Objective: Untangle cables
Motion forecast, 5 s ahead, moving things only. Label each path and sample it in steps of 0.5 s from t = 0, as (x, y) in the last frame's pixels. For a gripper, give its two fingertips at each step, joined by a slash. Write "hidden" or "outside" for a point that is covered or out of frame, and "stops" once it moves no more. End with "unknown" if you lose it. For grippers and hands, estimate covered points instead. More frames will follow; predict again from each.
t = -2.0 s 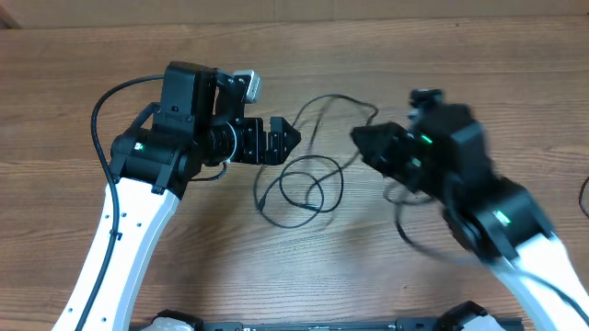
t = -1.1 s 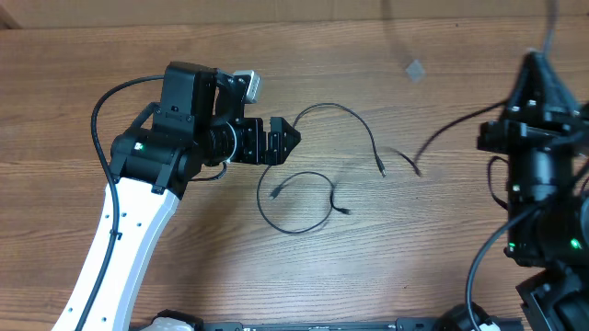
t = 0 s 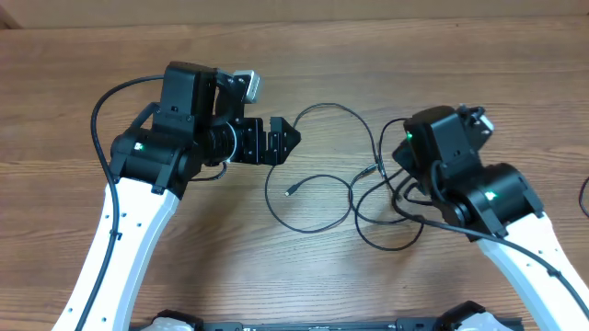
thin black cable: (316, 172) (316, 172) (316, 172) (316, 172) (316, 172) (316, 172) (316, 171) (319, 170) (310, 164) stops
black cable with silver plugs: (387, 193) (387, 193) (387, 195) (387, 195) (387, 195) (387, 195) (386, 195) (386, 196) (376, 197) (374, 195) (378, 178)
robot's left gripper: (255, 135)/(297, 137) (255, 135)/(297, 137) (253, 139)/(297, 141) (265, 175)/(307, 171) (267, 198)/(305, 187) (272, 215)/(309, 189) (317, 241)/(337, 203) (328, 233)/(332, 227) (256, 218)/(256, 217) (246, 206)/(246, 205) (233, 216)/(269, 195)
robot's right gripper: (415, 148)/(415, 148) (408, 151)/(408, 151) (407, 155)/(407, 155) (406, 155)/(406, 155) (406, 156)/(406, 156) (404, 156)/(404, 156) (406, 162)/(406, 162) (405, 162)/(405, 162) (405, 162)/(405, 162) (403, 157)/(403, 157) (424, 111)/(424, 111)

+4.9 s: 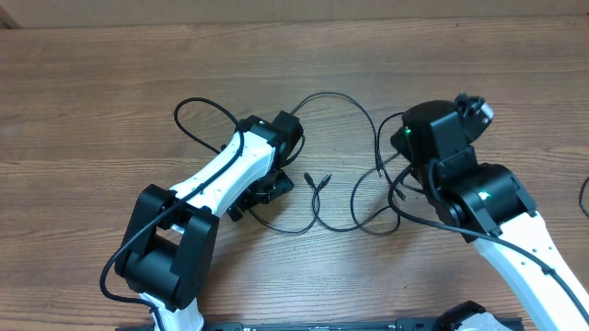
thin black cable: (306, 162) (306, 162) (302, 165) (305, 137) (306, 138) (296, 150) stops
black cable with silver plugs: (373, 184) (400, 156) (392, 179) (389, 170) (384, 156) (391, 138) hidden hidden (539, 120) (519, 123) (506, 124)
robot's left gripper: (233, 216)/(269, 196) (261, 230)/(295, 205) (287, 241)/(287, 241) (274, 132)/(275, 132) (297, 144)/(297, 144) (253, 177)/(263, 173) (246, 190)/(283, 175) (244, 192)/(285, 175) (247, 185)/(288, 167) stops
robot's right gripper: (418, 129)/(418, 129) (448, 115)/(448, 115) (447, 126)/(447, 126) (448, 135)/(448, 135) (446, 136)/(446, 136) (504, 56)/(504, 56) outside (547, 72)/(549, 73) (506, 101)/(542, 128) (511, 95)/(529, 138) (523, 110)/(538, 156)

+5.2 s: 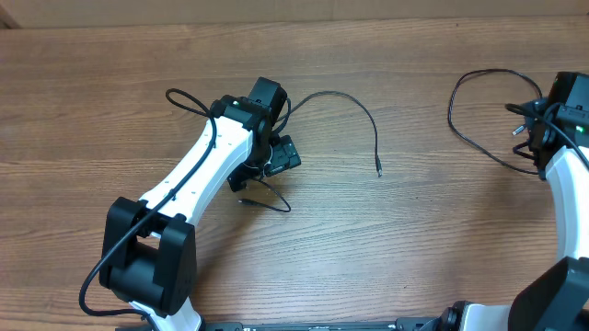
black cable with silver plugs: (506, 124) (506, 122) (507, 102) stops
robot's left gripper: (248, 184)/(288, 166) (248, 184)/(288, 166) (248, 184)/(288, 166) (248, 184)/(288, 166) (248, 184)/(288, 166) (248, 184)/(288, 166) (248, 185)/(288, 168) (252, 177)/(292, 159) (242, 169)/(285, 161) (212, 138)/(257, 127) (221, 127)/(266, 117)
robot's right gripper: (547, 115)/(558, 162) (568, 142)/(577, 174) (575, 68)/(587, 89) (556, 59)/(574, 104) (460, 90)/(488, 129) (393, 150)/(423, 181) (360, 172)/(390, 198) (351, 177)/(382, 202) (352, 181)/(384, 207) stops

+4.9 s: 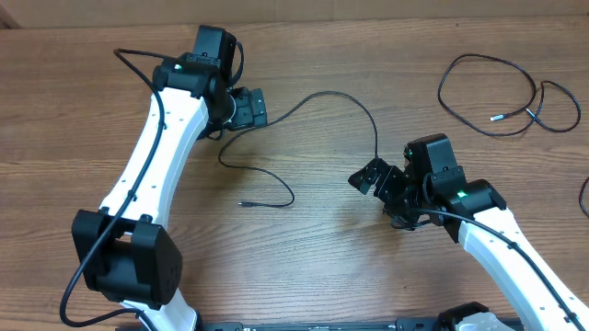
thin black cable: (294, 147) (298, 140) (310, 119) (332, 85) (350, 76) (333, 88) stops
robot's left gripper: (216, 128)/(261, 118) (214, 165)/(261, 153) (265, 174)/(268, 172) (331, 34)/(331, 34) (388, 43)/(388, 43) (341, 79)/(377, 66) (242, 66)/(285, 47) (229, 89)/(277, 79) (177, 103)/(235, 91) (132, 198)/(187, 174) (135, 220)/(188, 198)

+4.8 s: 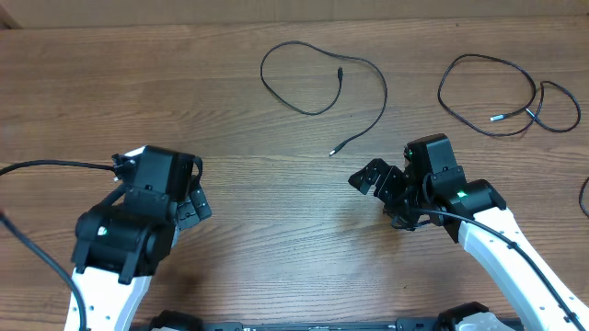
robot's left gripper: (134, 219)/(188, 197) (134, 221)/(187, 198) (79, 263)/(127, 219) (64, 299)/(108, 248) (66, 304)/(111, 253) stops
robot's right gripper: (353, 182)/(384, 208) (353, 182)/(384, 208) (353, 182)/(384, 208) (360, 174)/(390, 200) (409, 154)/(431, 182) (435, 161)/(454, 184) (470, 180)/(488, 196) (491, 200)/(509, 213) (517, 191)/(531, 199) (484, 170)/(499, 184) (477, 173)/(492, 193)

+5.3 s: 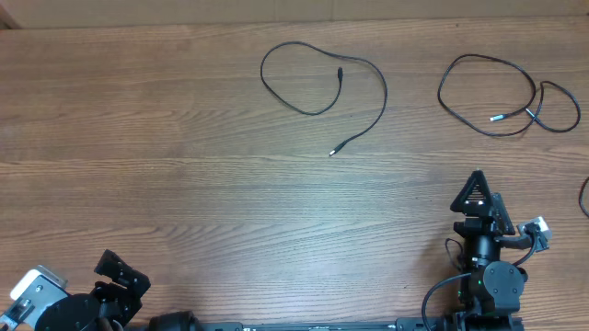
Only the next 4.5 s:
robot's left gripper: (67, 305)/(111, 254) (67, 305)/(111, 254) (67, 305)/(111, 254) (67, 305)/(111, 254) (67, 305)/(111, 254) (67, 304)/(112, 254) outside/(102, 305) outside (72, 285)/(109, 252) (129, 196)/(178, 186)
robot's right gripper: (478, 174)/(493, 195) (479, 175)/(496, 195) (440, 181)/(484, 187) stops

